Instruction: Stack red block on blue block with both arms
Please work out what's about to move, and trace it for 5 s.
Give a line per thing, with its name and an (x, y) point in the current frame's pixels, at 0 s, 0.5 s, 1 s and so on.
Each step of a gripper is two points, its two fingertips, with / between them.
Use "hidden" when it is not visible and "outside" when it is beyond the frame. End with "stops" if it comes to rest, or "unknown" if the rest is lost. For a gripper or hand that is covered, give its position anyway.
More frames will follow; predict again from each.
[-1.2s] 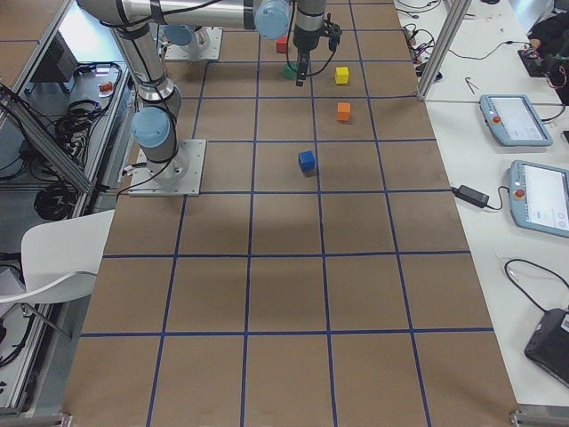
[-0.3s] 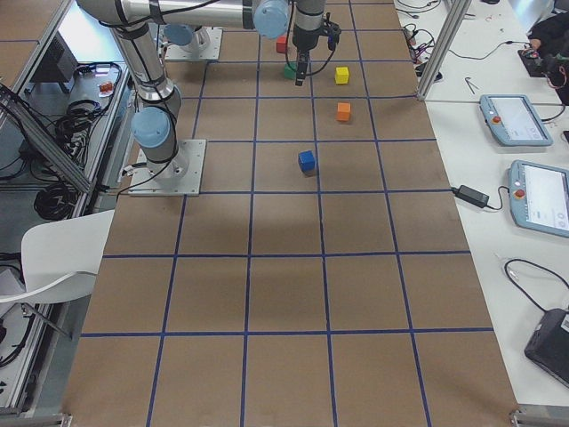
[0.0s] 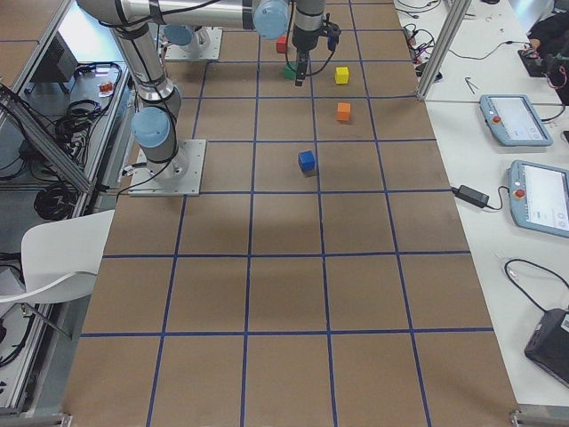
red block: (283, 44) (283, 44) (283, 44) (283, 44) (283, 44) hidden hidden hidden hidden (314, 81) (315, 89)
robot's left gripper: outside outside outside outside (290, 2)/(287, 13) (283, 26)/(281, 37) (282, 35)/(281, 45) (288, 38)/(287, 44) (308, 45)/(309, 52) (316, 75)/(317, 82) (318, 82)/(318, 90)

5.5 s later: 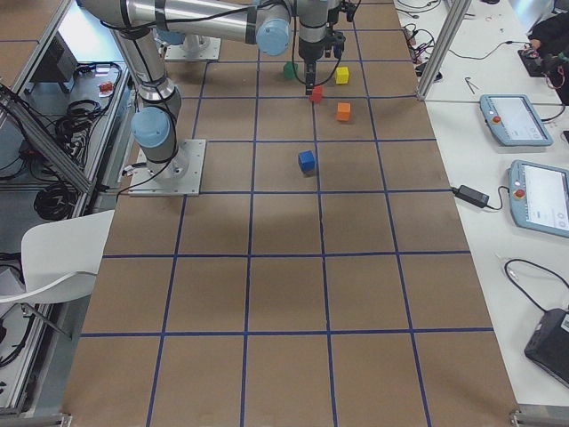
red block: (316, 93) (316, 93) (316, 93) (316, 93) (316, 93) (316, 91) (316, 89) (320, 85) (327, 85) (325, 100) (320, 118)
robot's left gripper: (329, 41)/(330, 53) outside outside stops
robot's right gripper: (309, 76)/(309, 94) (315, 82)/(315, 100) (322, 75)/(322, 91) (322, 72)/(321, 87) (319, 77)/(317, 92) (317, 82)/(315, 96) (316, 84)/(314, 93) (320, 75)/(318, 83) (330, 76)/(328, 85) (323, 95)/(323, 106) (316, 123)/(319, 135)

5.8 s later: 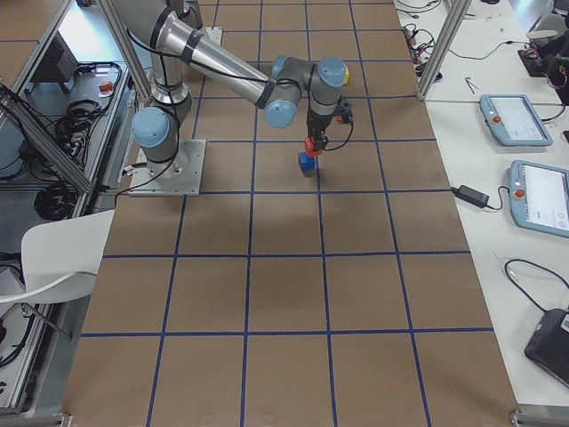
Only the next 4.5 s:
robot's right gripper: (311, 139)/(315, 151) (307, 141)/(311, 153) (305, 144)/(309, 155) (306, 145)/(310, 156) (304, 146)/(307, 157) (305, 145)/(309, 158) (308, 137)/(314, 157) (314, 117)/(319, 138) (310, 84)/(312, 104) (307, 72)/(306, 90)

